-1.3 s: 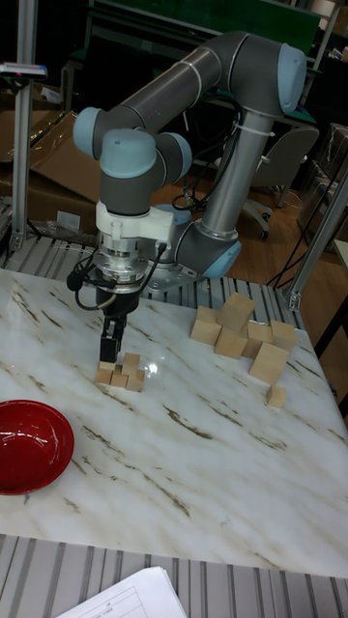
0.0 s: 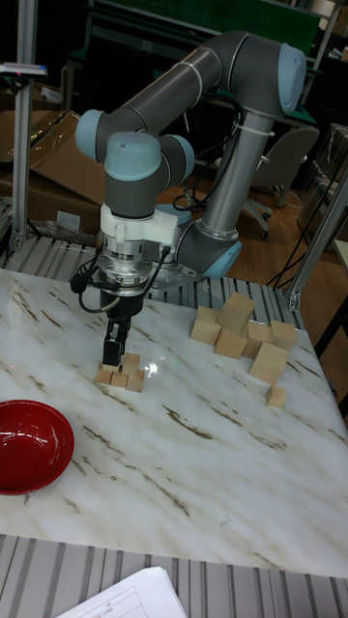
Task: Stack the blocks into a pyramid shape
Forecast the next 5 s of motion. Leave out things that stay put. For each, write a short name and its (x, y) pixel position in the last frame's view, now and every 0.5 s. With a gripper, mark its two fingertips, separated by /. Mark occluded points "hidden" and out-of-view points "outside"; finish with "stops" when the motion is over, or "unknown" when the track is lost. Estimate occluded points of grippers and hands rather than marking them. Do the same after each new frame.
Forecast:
black two-finger gripper: (111, 364)/(114, 354) (112, 365)/(115, 355) (114, 366)/(116, 355) (115, 368)/(118, 356) (117, 374)/(120, 354) stops

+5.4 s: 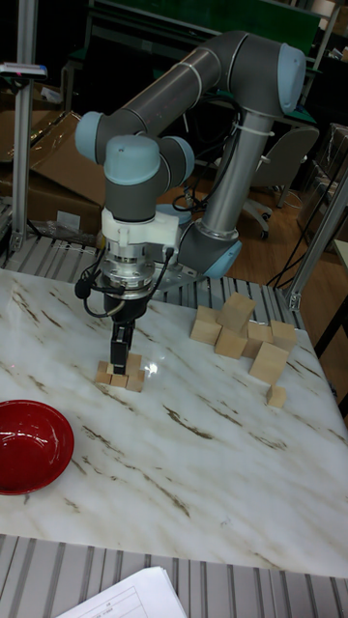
black two-finger gripper: (119, 373)/(121, 354) (122, 374)/(125, 355) (126, 375)/(128, 356) (129, 376)/(132, 357) (127, 376)/(130, 358) (126, 376)/(129, 358) (128, 376)/(130, 359) (140, 377)/(143, 359) (152, 377)/(156, 359) (164, 378)/(168, 361) (174, 382)/(179, 366)

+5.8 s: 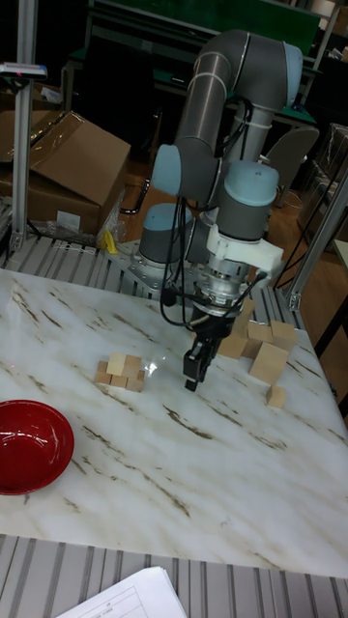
black two-finger gripper: (190, 389)/(198, 373) (185, 383)/(197, 368) (179, 378)/(196, 363) (183, 376)/(200, 361) (190, 374)/(206, 359) (196, 372)/(211, 358) (226, 373)/(240, 359) (262, 375)/(273, 361) (284, 380)/(296, 367) (285, 386)/(297, 373) (286, 392)/(297, 378)

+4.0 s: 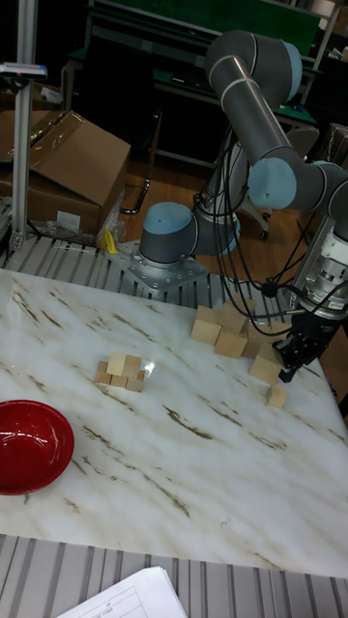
black two-finger gripper: (284, 380)/(296, 367) (285, 386)/(297, 373) (286, 392)/(297, 378) (286, 396)/(294, 380) (286, 398)/(290, 381) (286, 399)/(287, 382) (285, 399)/(284, 382) (286, 402)/(281, 386) (285, 403)/(279, 387) (284, 401)/(279, 385) (282, 399)/(278, 383)

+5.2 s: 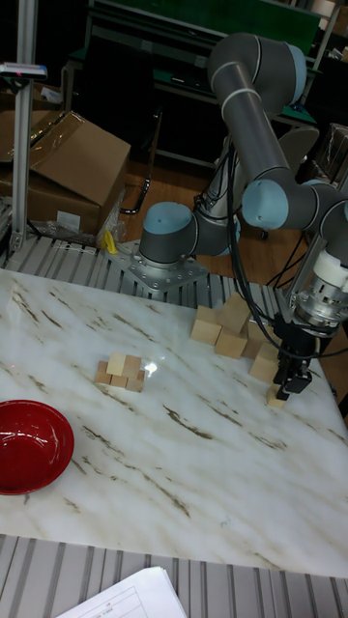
small light wooden cube: (276, 396) (276, 396) (276, 396) (276, 395) (275, 394) (267, 391) (248, 387) (230, 383) (217, 379) (211, 378) (204, 378)
black two-finger gripper: (282, 399)/(278, 382) (280, 400)/(277, 384) (279, 401)/(276, 386) (277, 401)/(276, 386) (276, 397)/(275, 385) (267, 393)/(268, 383) (248, 389)/(250, 378) (229, 384)/(231, 374) (214, 380)/(218, 371) (208, 378)/(214, 369) (200, 378)/(208, 369)

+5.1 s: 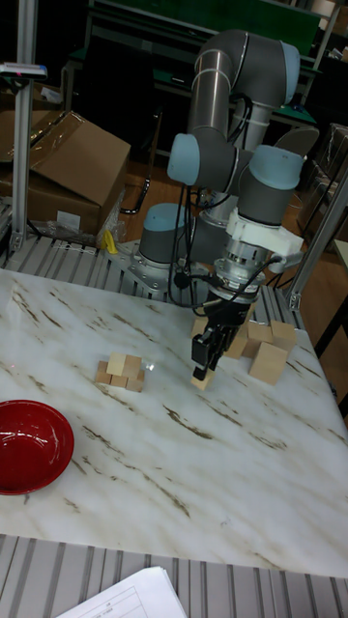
small light wooden cube: (203, 379) (192, 367) (176, 357) (156, 347) (143, 342) (143, 343) (143, 345) (137, 342) (131, 339) (126, 337) (124, 342)
black two-finger gripper: (198, 379)/(207, 369) (187, 367)/(196, 358) (172, 357)/(181, 347) (151, 347)/(160, 338) (138, 342)/(148, 332) (137, 343)/(149, 334) (136, 344)/(150, 335) (132, 342)/(142, 333) (127, 339)/(134, 330) (123, 338)/(128, 328) (122, 342)/(126, 332)

